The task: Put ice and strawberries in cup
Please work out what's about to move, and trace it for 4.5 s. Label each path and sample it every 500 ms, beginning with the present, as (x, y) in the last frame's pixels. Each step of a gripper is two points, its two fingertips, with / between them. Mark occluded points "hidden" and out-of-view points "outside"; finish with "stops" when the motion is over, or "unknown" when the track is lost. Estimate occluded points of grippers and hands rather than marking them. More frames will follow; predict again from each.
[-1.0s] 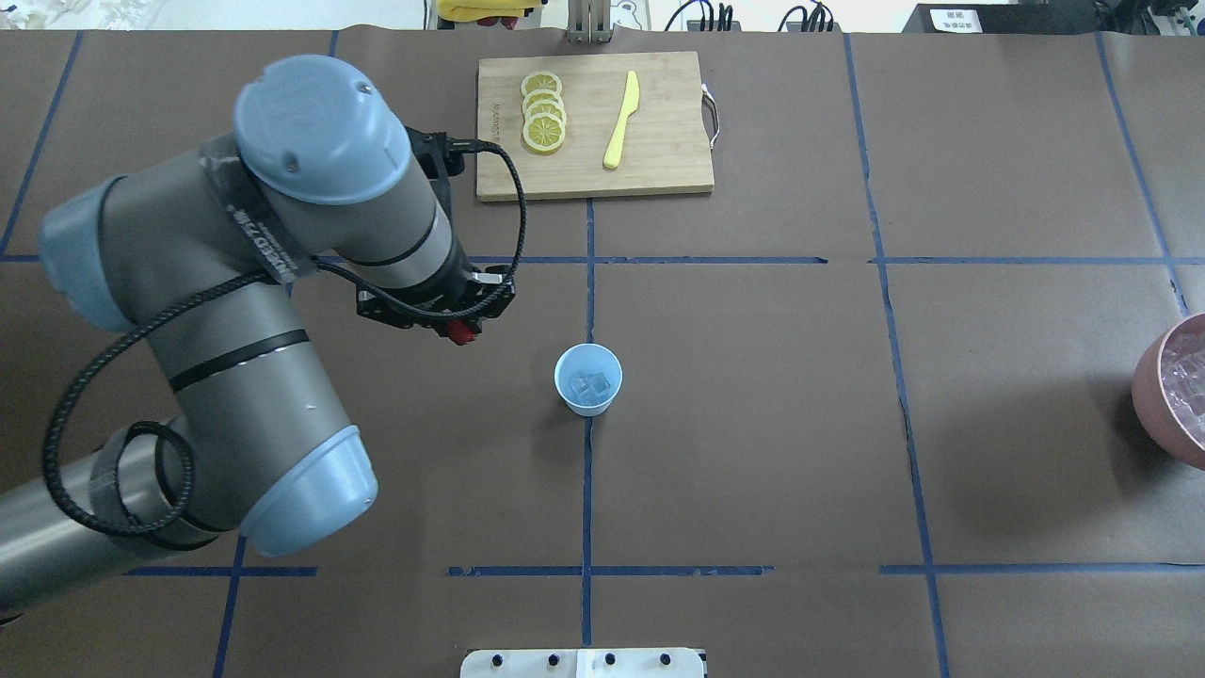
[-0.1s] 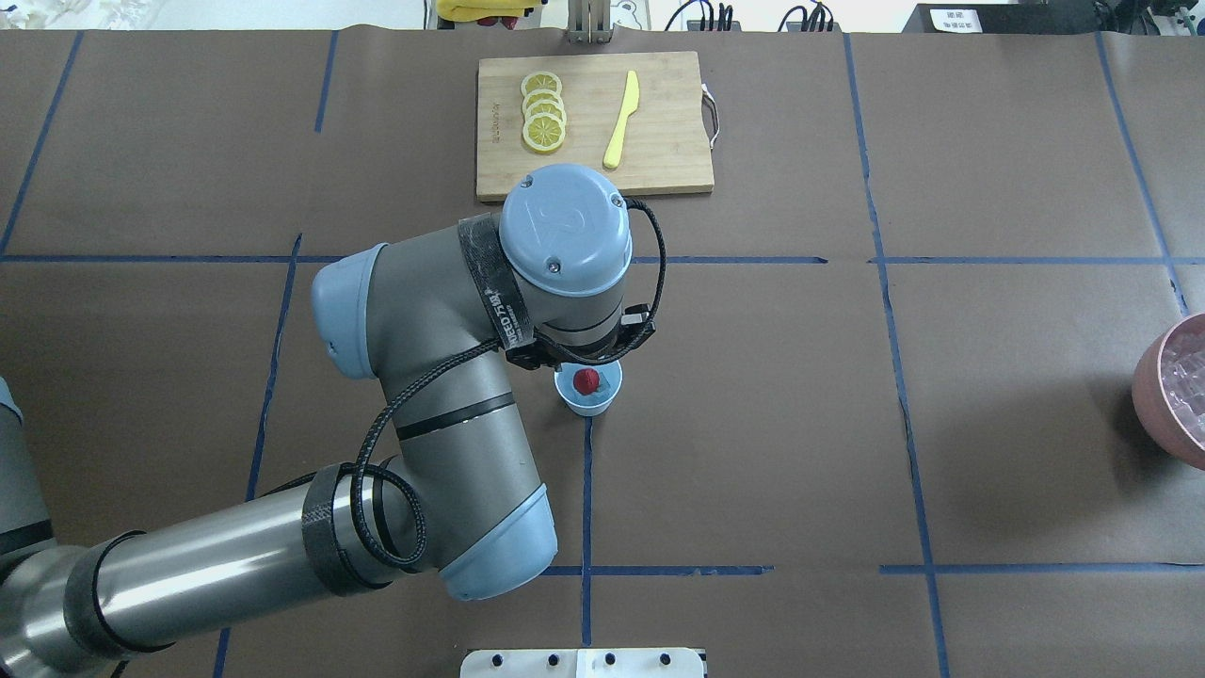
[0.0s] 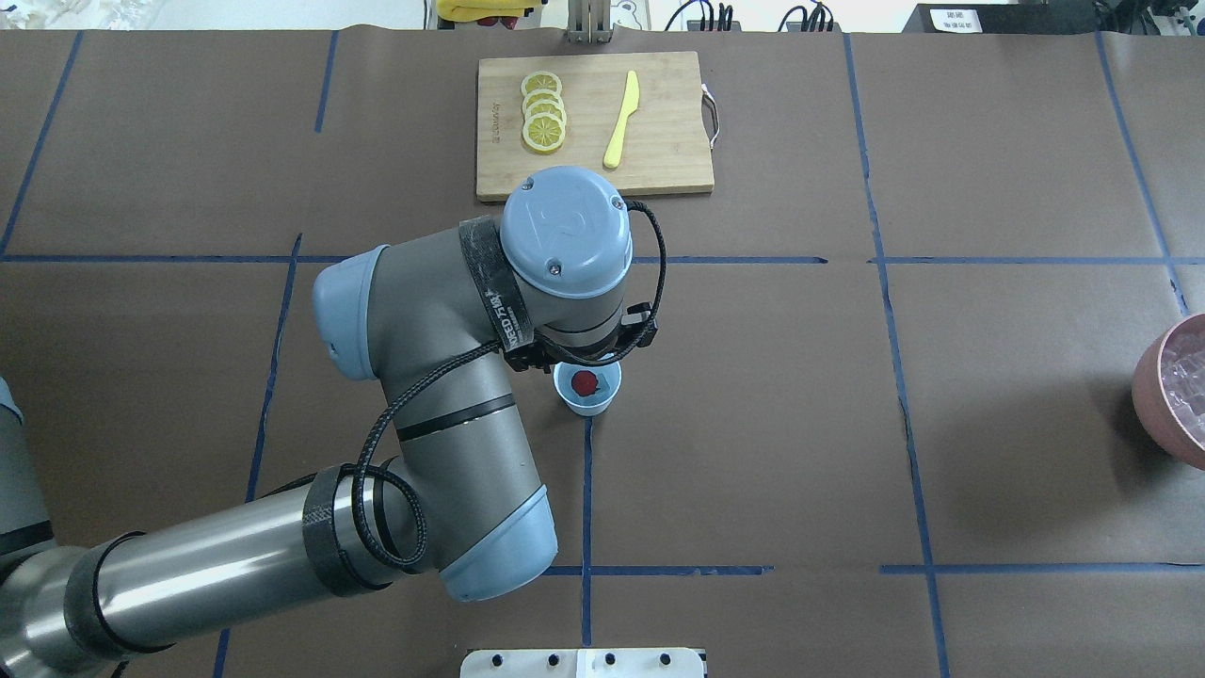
robot gripper: (559, 365)/(614, 365) (516, 349)/(566, 347) (318, 283)/(340, 268) outside outside outside outside outside outside outside

